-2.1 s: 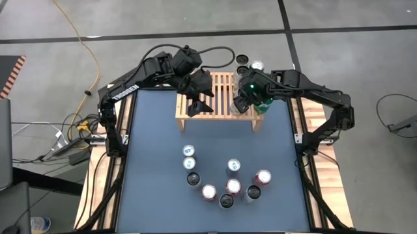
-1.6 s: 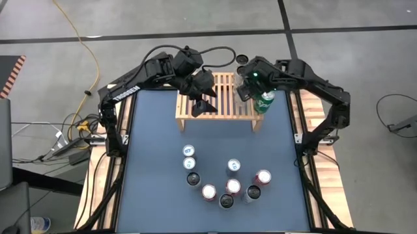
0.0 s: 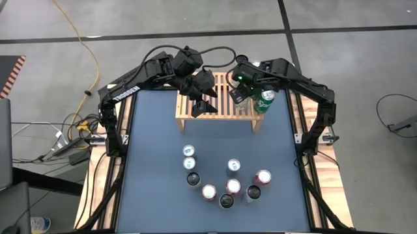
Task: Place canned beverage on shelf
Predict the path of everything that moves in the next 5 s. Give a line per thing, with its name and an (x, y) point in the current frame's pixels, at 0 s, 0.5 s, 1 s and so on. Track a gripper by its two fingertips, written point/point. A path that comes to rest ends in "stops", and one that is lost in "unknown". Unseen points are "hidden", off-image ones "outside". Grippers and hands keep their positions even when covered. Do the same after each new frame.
robot's left gripper: (218, 98)/(218, 111) (218, 98)/(218, 111) (226, 98)/(226, 113) (238, 83)/(245, 98) (241, 80)/(250, 94) (240, 80)/(251, 93) (239, 82)/(250, 94) (240, 87)/(250, 99) (236, 87)/(245, 99) (235, 90)/(244, 102) (238, 88)/(248, 100)
robot's right gripper: (241, 91)/(248, 87) (236, 93)/(249, 86) (242, 82)/(254, 74) (274, 67)/(287, 60) (275, 68)/(288, 60) (274, 68)/(287, 60) stops

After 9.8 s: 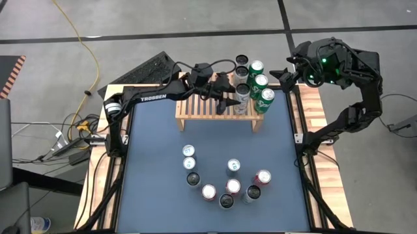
robot's left gripper: (240, 93)/(241, 102) (240, 93)/(240, 102) (240, 92)/(240, 105) (236, 92)/(236, 105) (223, 88)/(225, 101) (205, 74)/(210, 88) (200, 76)/(205, 91) stops
robot's right gripper: (273, 72)/(285, 61) (273, 72)/(285, 61) (273, 72)/(285, 61) (272, 74)/(284, 63) (263, 101)/(269, 88) (245, 113)/(245, 112) (240, 111)/(240, 111) (241, 107)/(241, 107) (242, 102)/(242, 102) (241, 99)/(241, 99) (278, 88)/(278, 88)

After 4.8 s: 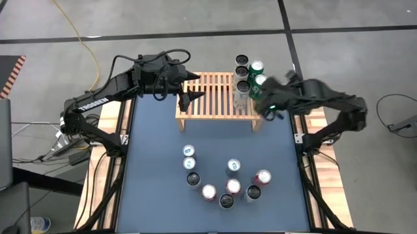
robot's right gripper: (267, 89)/(267, 89) (286, 90)/(286, 90) (286, 97)/(286, 97) (277, 97)/(277, 97) (273, 96)/(273, 96) (271, 94)/(271, 94) (280, 89)/(280, 89) (272, 96)/(272, 96) (268, 90)/(268, 90) (275, 81)/(275, 81) (266, 78)/(266, 78)

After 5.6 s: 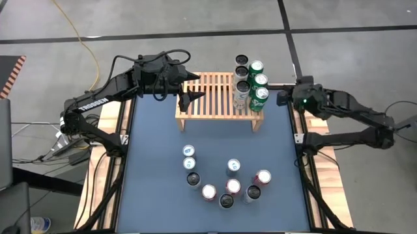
robot's right gripper: (285, 87)/(285, 87) (279, 97)/(279, 97) (270, 97)/(270, 97) (264, 96)/(264, 96) (271, 90)/(271, 90) (264, 114)/(264, 114) (257, 109)/(257, 109) (259, 108)/(259, 108) (282, 85)/(282, 85) (275, 80)/(275, 80) (266, 81)/(266, 81)

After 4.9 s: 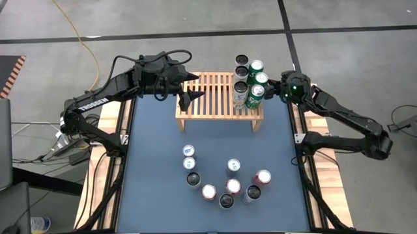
robot's left gripper: (200, 78)/(205, 92) (200, 78)/(205, 92) (199, 77)/(205, 91) (199, 77)/(205, 91) (199, 77)/(205, 91) (199, 76)/(205, 91) (199, 75)/(204, 90) (198, 74)/(204, 89) (204, 89)/(205, 104) (193, 126)/(189, 141) (178, 138)/(174, 154)
robot's right gripper: (269, 81)/(269, 81) (271, 75)/(271, 75) (272, 80)/(272, 80) (263, 83)/(263, 83) (269, 79)/(269, 79) (262, 81)/(262, 81) (269, 69)/(269, 69) (261, 70)/(261, 70) (275, 67)/(275, 67) (286, 107)/(287, 104) (275, 121)/(277, 115)

